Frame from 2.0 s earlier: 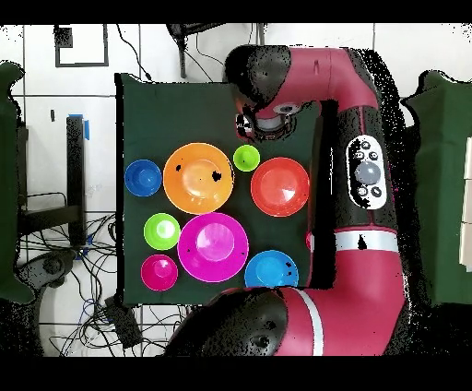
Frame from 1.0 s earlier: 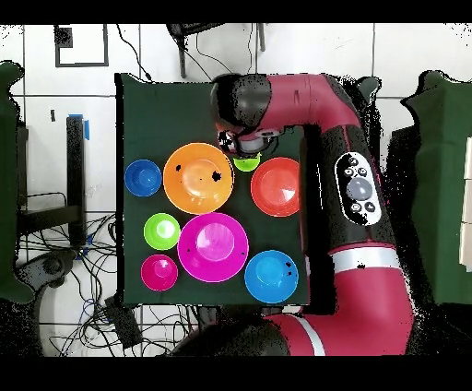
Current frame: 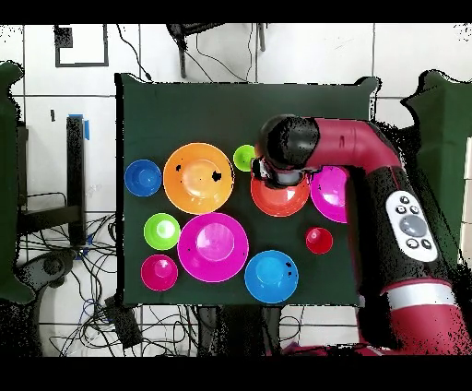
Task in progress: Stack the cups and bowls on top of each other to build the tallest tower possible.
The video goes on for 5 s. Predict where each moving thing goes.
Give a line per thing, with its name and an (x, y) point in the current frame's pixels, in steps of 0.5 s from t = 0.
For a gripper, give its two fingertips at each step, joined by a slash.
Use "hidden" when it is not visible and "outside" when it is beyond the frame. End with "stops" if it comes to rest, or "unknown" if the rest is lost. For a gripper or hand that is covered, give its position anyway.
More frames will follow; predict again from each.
gripper: (263, 174)/(278, 172) (286, 194)/(302, 193) (313, 219)/(329, 219) (317, 228)/(332, 228) (307, 231)/(322, 231) (301, 235)/(315, 234) (293, 240)/(307, 238) (287, 245)/(301, 242) (283, 253)/(296, 249) (275, 246)/(288, 242) (261, 238)/(274, 233)

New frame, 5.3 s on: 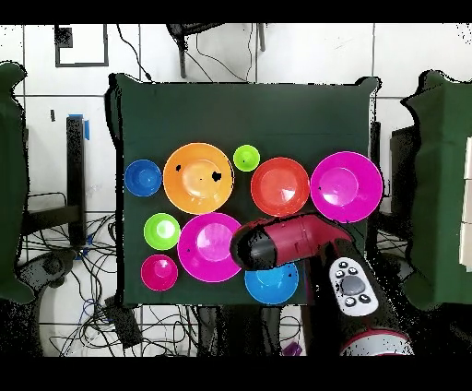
gripper: (263, 228)/(277, 224) (300, 235)/(314, 234) (306, 237)/(321, 236) (303, 235)/(317, 234) (300, 235)/(314, 234) (298, 239)/(312, 239) (299, 242)/(313, 241) (301, 240)/(315, 240) (297, 244)/(311, 243) (290, 248)/(303, 247) (300, 243)/(302, 243)

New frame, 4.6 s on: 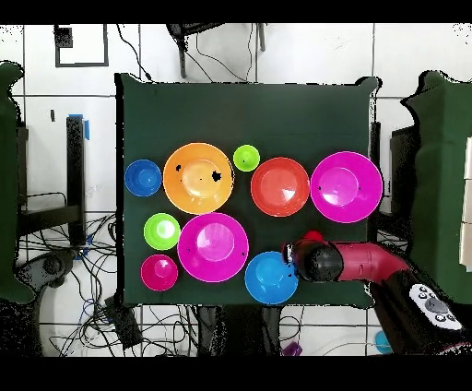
small red cup: (312, 243) (313, 243) (315, 241) (314, 233) (313, 225) (309, 222) hidden hidden hidden hidden hidden
gripper: (289, 248)/(301, 247) (305, 240)/(305, 240) (306, 239)/(306, 239) (306, 231)/(306, 231) (303, 224)/(303, 224) (299, 222)/(299, 222) (287, 214)/(287, 214) (262, 210)/(262, 210) (252, 210)/(252, 210) (246, 215)/(246, 215) (242, 217)/(242, 217)

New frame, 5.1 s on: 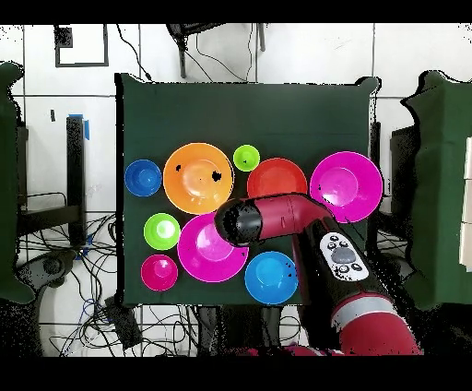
red bowl: (277, 187) (277, 190) (279, 186) (278, 183) (274, 185) (264, 181) stops
small lime green cup: (247, 158) (247, 158) (247, 158) (247, 158) (246, 157) (235, 145) (226, 131) (231, 127) (238, 124) (249, 120) (259, 118)
gripper: (242, 217)/(242, 217) (248, 215)/(248, 215) (264, 206)/(264, 206) (284, 193)/(284, 193) (289, 194)/(289, 194) (294, 195)/(294, 195) (292, 199)/(292, 199) (286, 198)/(286, 198) (286, 194)/(286, 194) (283, 188)/(283, 188) (272, 177)/(272, 177)

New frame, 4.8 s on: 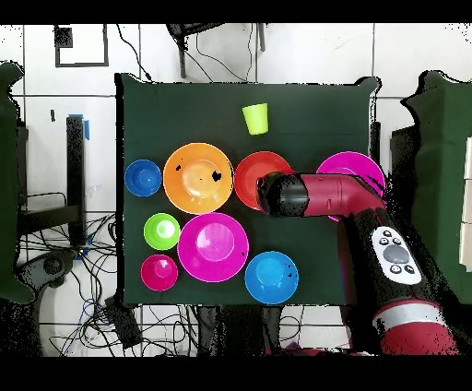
small red cup: hidden hidden hidden hidden hidden hidden hidden hidden (254, 165) (250, 160) (244, 151)
red bowl: (263, 181) (263, 181) (263, 179) (263, 175) (263, 175) (263, 175) (263, 175) (263, 175) (262, 172) (261, 168) (260, 168)
small lime green cup: (256, 119) (264, 118) (266, 118) (265, 118) (263, 118) stops
gripper: (278, 183)/(278, 183) (261, 171)/(261, 171) (247, 167)/(247, 167) (244, 167)/(244, 167) (251, 165)/(251, 165) (261, 165)/(261, 165) (261, 164)/(261, 164) (256, 164)/(256, 164) (243, 159)/(243, 159) (241, 156)/(241, 156) (238, 150)/(238, 150)

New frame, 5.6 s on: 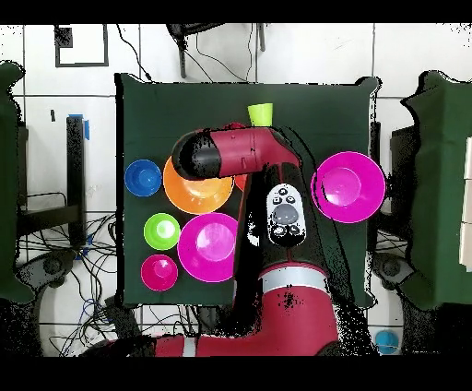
small red cup: (235, 136) (229, 125) hidden hidden hidden hidden hidden hidden hidden hidden hidden
red bowl: (260, 168) (260, 168) (260, 168) (260, 167) (260, 166) (260, 165) (261, 162) (262, 159) (260, 158) stops
gripper: (224, 137)/(224, 137) (218, 125)/(218, 125) (231, 127)/(231, 127) (248, 139)/(248, 139) (249, 140)/(249, 140) (248, 139)/(248, 139) (243, 140)/(243, 140) (238, 141)/(238, 141) (231, 142)/(231, 142) (224, 144)/(224, 144) (222, 144)/(222, 144)

